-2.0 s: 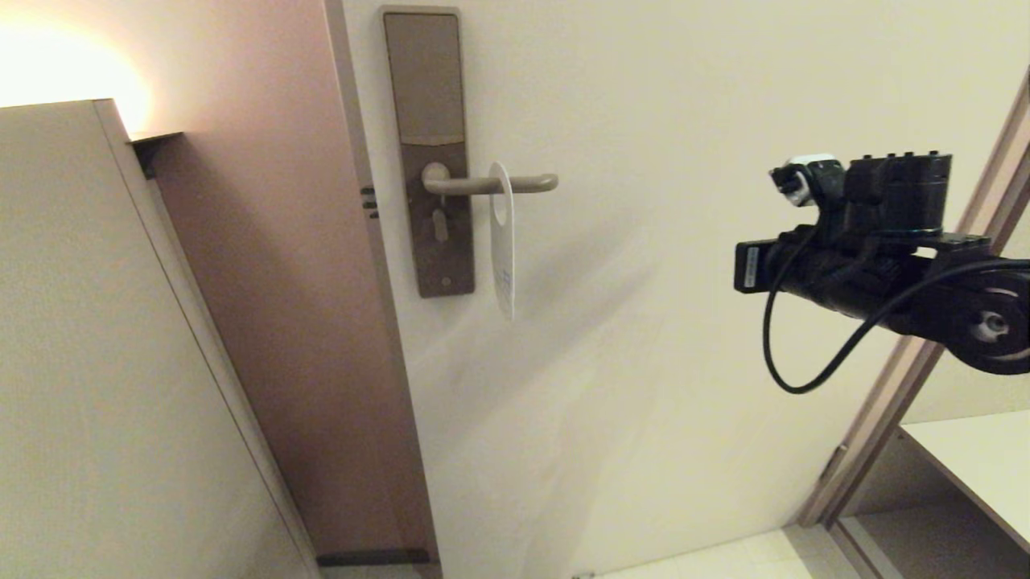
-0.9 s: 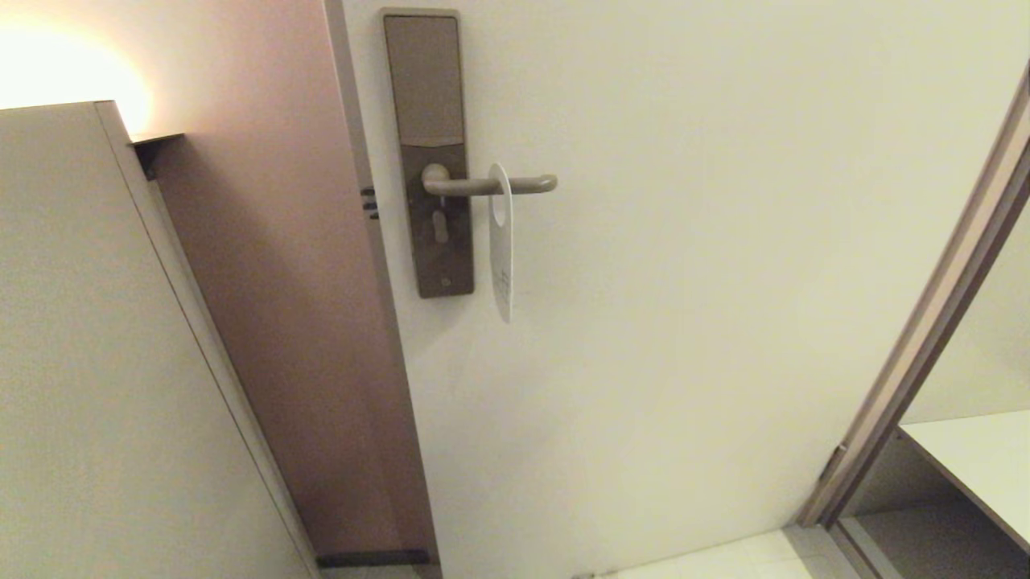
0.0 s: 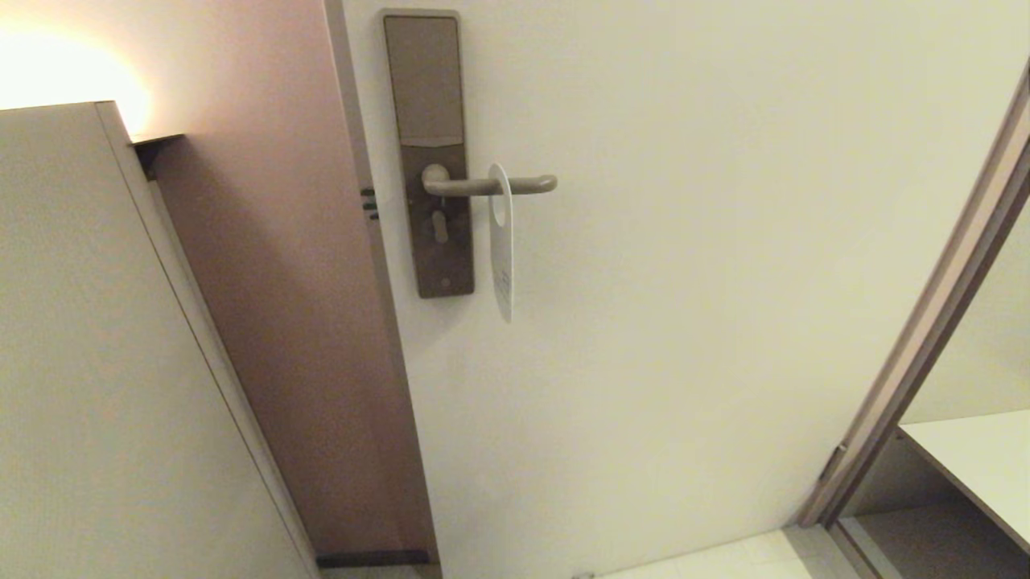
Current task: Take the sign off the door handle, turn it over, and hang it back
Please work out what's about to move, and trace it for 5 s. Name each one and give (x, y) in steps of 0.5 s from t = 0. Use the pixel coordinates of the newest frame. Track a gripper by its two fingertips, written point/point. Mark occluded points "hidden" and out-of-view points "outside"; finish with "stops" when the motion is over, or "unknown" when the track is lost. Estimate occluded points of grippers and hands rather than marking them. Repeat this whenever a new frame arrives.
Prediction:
robot's left gripper: outside outside outside outside outside outside (94, 418)/(96, 419) (256, 343)/(257, 344) (357, 303)/(359, 304) (450, 291)/(451, 292) (501, 287)/(502, 288)

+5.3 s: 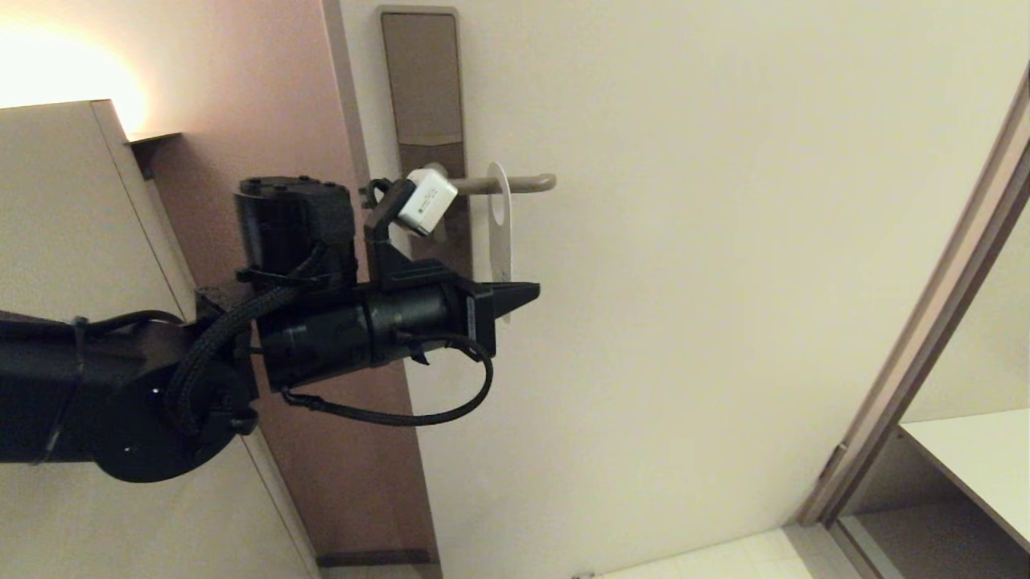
blue and white door hanger sign: (502, 243) (502, 243) (501, 243) (500, 243) (499, 243) (497, 241) (492, 238) (485, 235) (438, 232) stops
robot's left gripper: (531, 292)/(532, 293) (549, 299)/(551, 299) (531, 291)/(533, 292) (528, 291)/(529, 291) (524, 289)/(525, 290) (511, 287)/(513, 287) (484, 288)/(485, 288) (473, 283)/(474, 283) (440, 267)/(442, 267) (422, 277)/(424, 277) (409, 289)/(410, 289)

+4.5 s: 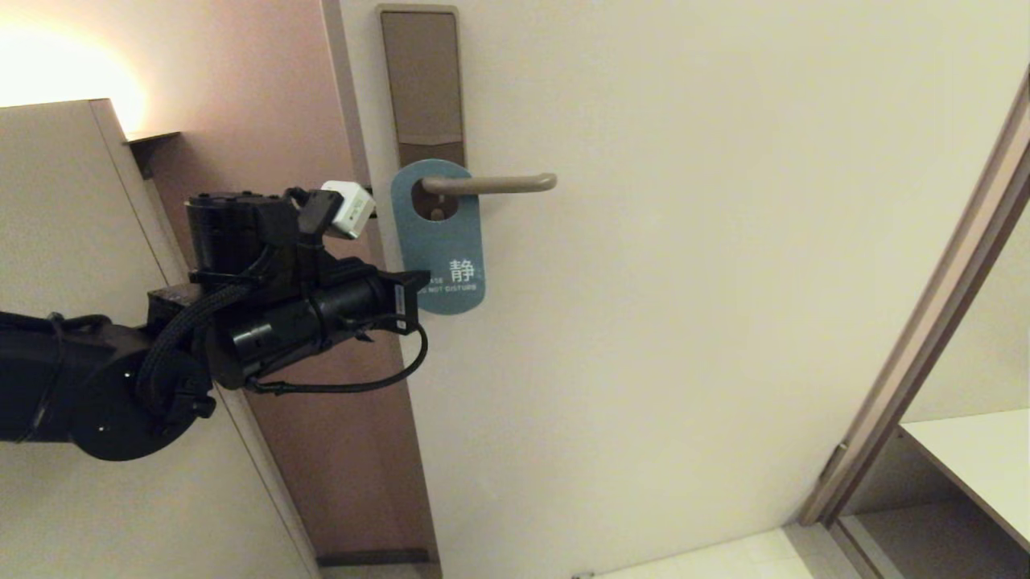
robot's left gripper: (422, 278)/(423, 278) (407, 290)/(409, 290) (373, 314)/(375, 315) (267, 365)/(269, 366) (189, 424)/(191, 425) (148, 458)/(150, 458) (102, 550)/(105, 550) outside outside outside outside

